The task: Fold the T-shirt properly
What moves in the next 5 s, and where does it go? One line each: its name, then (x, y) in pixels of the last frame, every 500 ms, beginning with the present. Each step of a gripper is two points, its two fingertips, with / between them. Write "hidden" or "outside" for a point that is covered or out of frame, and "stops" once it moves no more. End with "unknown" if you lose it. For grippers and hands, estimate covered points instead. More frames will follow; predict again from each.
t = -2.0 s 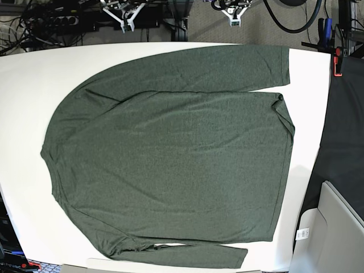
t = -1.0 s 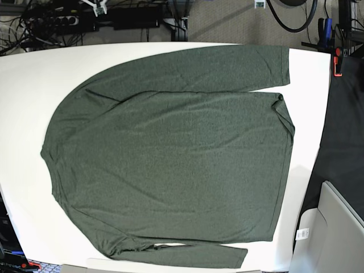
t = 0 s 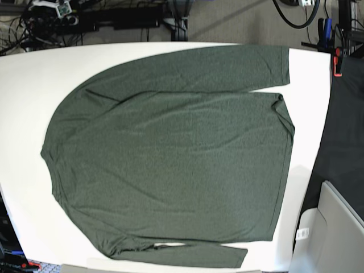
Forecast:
robot's left gripper: (294, 1)/(293, 1) (298, 30)/(297, 30) (290, 62)/(287, 62) (292, 71)/(280, 73) (291, 73)/(278, 74) (299, 68)/(288, 70) (286, 66)/(278, 67) (280, 66)/(279, 66) (280, 72)/(279, 72) stops
robot's right gripper: (68, 11)/(65, 12) (69, 30)/(67, 31) (62, 52)/(59, 53) (57, 71)/(54, 72) (56, 77)/(53, 78) (58, 74)/(56, 75) (59, 73)/(57, 74) (59, 77)/(57, 77) (67, 85)/(55, 84) (88, 90)/(76, 87) (100, 89)/(90, 86)

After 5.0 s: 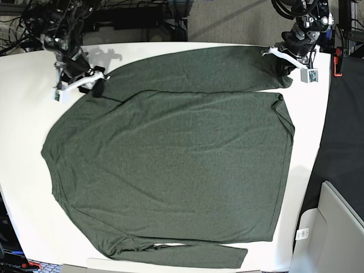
dark green long-sleeved T-shirt: (173, 155) (173, 155) (172, 153) (166, 147) (161, 154) (160, 164) stops
robot's left gripper: (280, 72)/(279, 72) (280, 72)/(279, 72) (280, 70)/(279, 70) (285, 56)/(284, 56) (287, 91)/(286, 91) (284, 125)/(283, 125) (276, 113)/(268, 114) (287, 85)/(272, 86) (277, 80)/(263, 83) (261, 85)/(248, 87) (268, 89)/(267, 89)
robot's right gripper: (100, 89)/(90, 86) (96, 98)/(88, 94) (82, 82)/(81, 81) (74, 61)/(73, 61) (68, 90)/(67, 90) (64, 111)/(63, 111) stops

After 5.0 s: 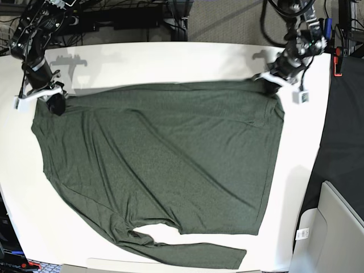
dark green long-sleeved T-shirt: (160, 161) (166, 148) (164, 159) (164, 169) (164, 174) (164, 174) (164, 174) (164, 174) (164, 174) (164, 174) (167, 172)
robot's left gripper: (268, 89)/(267, 89) (279, 63)/(278, 63) (287, 94)/(287, 94) (287, 130)/(286, 130) (282, 136)/(282, 136) (285, 124)/(274, 128) (278, 100)/(267, 104) (272, 114)/(262, 119) (266, 117)/(265, 118) (275, 111)/(274, 111) (276, 111)/(271, 114)
robot's right gripper: (64, 110)/(64, 110) (65, 88)/(65, 87) (57, 107)/(57, 107) (59, 141)/(58, 140) (70, 158)/(70, 158) (73, 155)/(68, 150) (61, 125)/(56, 121) (56, 122)/(52, 118) (58, 116)/(53, 111) (59, 113)/(55, 108) (59, 121)/(55, 116)

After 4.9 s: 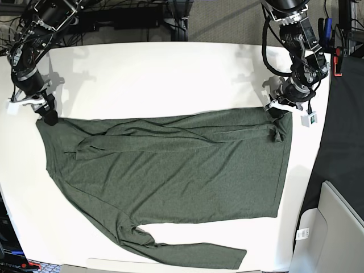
dark green long-sleeved T-shirt: (167, 172) (167, 172) (167, 172) (167, 172) (167, 172) (167, 172) (167, 172) (166, 164) (164, 148) (163, 130) (159, 128)
robot's left gripper: (276, 112)/(272, 114) (276, 111)/(268, 116) (289, 100)/(282, 106) (279, 111)/(273, 118) (272, 115)/(271, 115) (272, 114)/(272, 115) (272, 114)/(272, 115) (277, 108)/(277, 109) (283, 91)/(282, 91) (288, 73)/(287, 73) (290, 71)/(285, 74)
robot's right gripper: (58, 120)/(55, 115) (54, 126)/(49, 122) (49, 127)/(42, 123) (47, 125)/(40, 121) (46, 124)/(39, 120) (53, 121)/(48, 115) (60, 132)/(57, 127) (52, 115)/(51, 114) (48, 96)/(47, 96) (43, 79)/(42, 78) (35, 73)/(30, 67)

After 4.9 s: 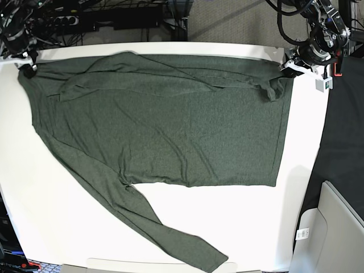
robot's left gripper: (289, 72)/(286, 73) (315, 68)/(309, 72) (301, 131)/(294, 134) (281, 170)/(274, 173) (279, 181)/(271, 187) (285, 172)/(274, 180) (262, 171)/(251, 175) (263, 169)/(262, 169) (260, 168)/(258, 168) (269, 170)/(268, 170) (268, 165)/(267, 166)
robot's right gripper: (35, 74)/(33, 71) (20, 70)/(15, 63) (10, 118)/(1, 111) (45, 173)/(34, 169) (47, 187)/(36, 182) (48, 186)/(37, 181) (48, 187)/(38, 182) (53, 183)/(41, 179) (79, 191)/(68, 190) (82, 174)/(71, 173) (80, 166)/(74, 166)

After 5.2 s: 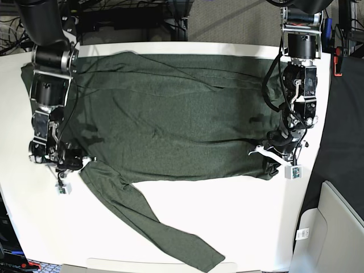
dark green long-sleeved T-shirt: (160, 126) (158, 120) (157, 114) (151, 105) (148, 103) (148, 103) (148, 103) (148, 103) (149, 103) (149, 102) (150, 98)
robot's left gripper: (267, 169)/(266, 169) (272, 167)/(271, 167) (283, 145)/(282, 145) (285, 128)/(284, 128) (277, 106)/(276, 107) (287, 110)/(278, 113) (292, 115)/(278, 119) (306, 124)/(291, 130) stops
robot's right gripper: (83, 162)/(80, 162) (78, 166)/(77, 166) (49, 138)/(48, 138) (32, 118)/(31, 118) (33, 115)/(33, 115) (32, 126)/(31, 125) (60, 178)/(51, 176) (94, 181)/(79, 180) (94, 170)/(80, 170) (109, 162)/(105, 163) (119, 145)/(118, 145)

